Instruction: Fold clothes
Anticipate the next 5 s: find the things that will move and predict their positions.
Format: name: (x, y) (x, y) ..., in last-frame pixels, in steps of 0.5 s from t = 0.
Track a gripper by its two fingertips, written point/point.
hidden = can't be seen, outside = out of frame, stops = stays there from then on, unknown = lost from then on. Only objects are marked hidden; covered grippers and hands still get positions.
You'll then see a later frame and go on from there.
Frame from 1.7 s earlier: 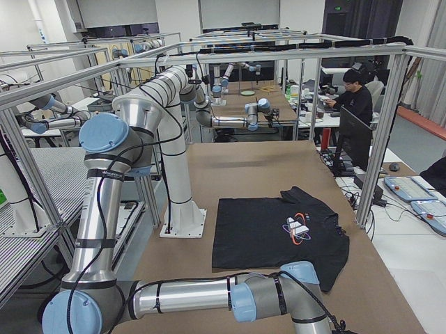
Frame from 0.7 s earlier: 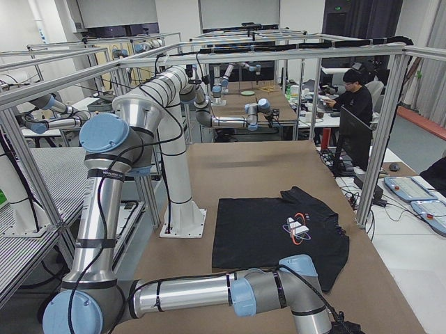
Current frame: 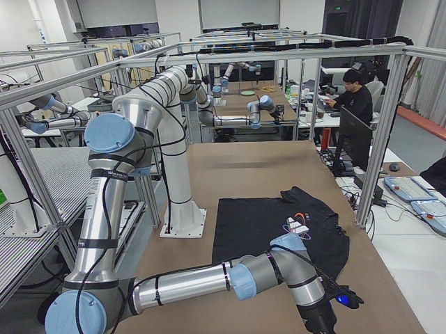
left gripper: (277, 125)/(279, 125) (283, 133)/(285, 131) (289, 140)/(292, 139) (297, 155)/(299, 153) (295, 172)/(298, 171) (294, 186)/(296, 185) (292, 188)/(296, 187) stops
right gripper: (332, 333)/(337, 333) (340, 333)/(345, 333) (347, 333)/(351, 333) (347, 331)/(351, 324) (338, 321)/(341, 315) (331, 314)/(334, 308) stops

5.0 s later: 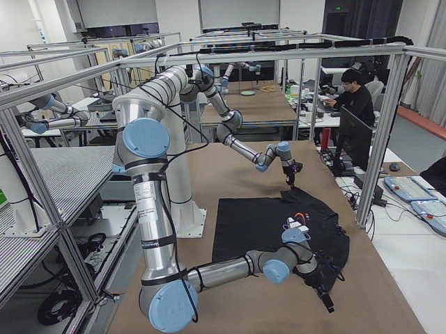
left gripper: (292, 189)/(294, 189) (295, 187)/(297, 186) (298, 185)/(300, 184) (298, 193)/(300, 192) (299, 200)/(301, 200) (300, 208)/(302, 207) (300, 208)/(302, 207) (300, 208)/(302, 207) (300, 208)/(302, 207) (301, 206)/(304, 205) (302, 204)/(305, 203)
right gripper: (330, 312)/(334, 307) (330, 312)/(334, 306) (330, 312)/(334, 306) (330, 311)/(333, 306) (329, 310)/(333, 304) (329, 308)/(332, 303) (330, 305)/(335, 302) (330, 301)/(336, 300) (324, 297)/(330, 296) (324, 287)/(329, 286) (324, 277)/(328, 275)

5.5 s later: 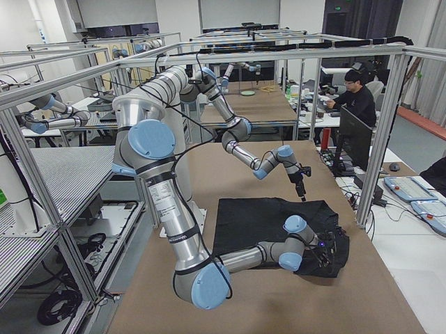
left gripper: (302, 202)/(306, 200) (302, 198)/(305, 197) (302, 195)/(305, 194) (302, 195)/(305, 193) (297, 194)/(300, 192) (274, 195)/(276, 193) (251, 196)/(253, 195) (229, 197)/(231, 196) (226, 198)/(228, 197) (223, 199)/(225, 197) (220, 200)/(222, 198)
right gripper: (325, 266)/(328, 265) (311, 242)/(314, 240) (300, 226)/(304, 225) (297, 228)/(301, 226) (292, 228)/(299, 225) (268, 235)/(275, 232) (243, 242)/(251, 240) (221, 249)/(229, 247) (218, 251)/(226, 249) (215, 254)/(222, 251) (213, 256)/(219, 253)

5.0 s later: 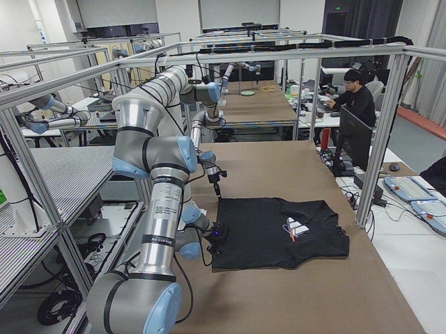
black printed T-shirt: (277, 232) (277, 232) (277, 232) (277, 232) (277, 232) (277, 231) (275, 228) (271, 224) (268, 220) (261, 222) (257, 226)
left gripper: (220, 200)/(222, 198) (220, 200)/(222, 199) (220, 200)/(222, 199) (220, 198)/(222, 198) (220, 197)/(222, 196) (220, 195)/(223, 195) (221, 187)/(223, 186) (221, 176)/(223, 175) (221, 165)/(224, 164) (225, 165)/(227, 165) (236, 170)/(238, 169)
right gripper: (213, 256)/(219, 253) (212, 264)/(217, 262) (211, 272)/(216, 270) (211, 269)/(215, 267) (211, 264)/(214, 263) (211, 259)/(214, 258) (213, 250)/(215, 249) (214, 240)/(217, 239) (216, 230)/(219, 228) (217, 230)/(220, 229) (224, 236)/(227, 235)

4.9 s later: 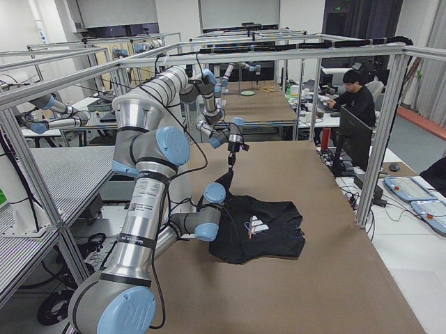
black printed T-shirt: (255, 225) (262, 228) (265, 229) (267, 229) stops
left gripper: (229, 170)/(231, 169) (260, 171)/(262, 170) (273, 177)/(275, 176) (281, 184)/(284, 183) (290, 191)/(293, 191) (285, 190)/(288, 189) (275, 186)/(278, 184) (258, 192)/(262, 190) (247, 196)/(251, 193) stops
right gripper: (217, 235)/(220, 233) (247, 242)/(249, 241) (260, 250)/(263, 248) (270, 257)/(273, 255) (279, 264)/(283, 262) (280, 264)/(284, 261) (278, 260)/(281, 255) stops

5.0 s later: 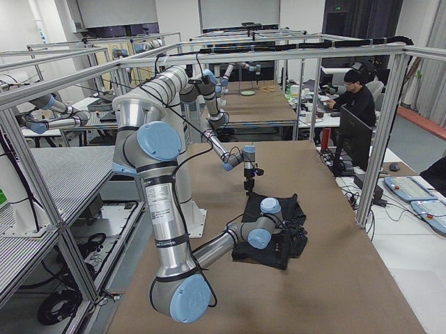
black printed T-shirt: (270, 230) (270, 230) (270, 230) (271, 230) (278, 226) (287, 223) (300, 223) stops
left gripper: (247, 196)/(251, 193) (247, 195)/(252, 192) (249, 194)/(253, 193) (254, 194)/(256, 193) (273, 190)/(275, 189) (295, 188)/(298, 188) (319, 195)/(322, 193) (322, 192)/(325, 191) (323, 182)/(326, 180) (319, 181)/(321, 179) (314, 180)/(317, 179)
right gripper: (277, 260)/(280, 255) (277, 260)/(280, 255) (276, 260)/(279, 256) (275, 260)/(279, 257) (275, 260)/(279, 258) (274, 260)/(279, 258) (273, 260)/(278, 258) (271, 259)/(276, 258) (268, 257)/(273, 256) (265, 255)/(271, 254) (263, 253)/(269, 252)

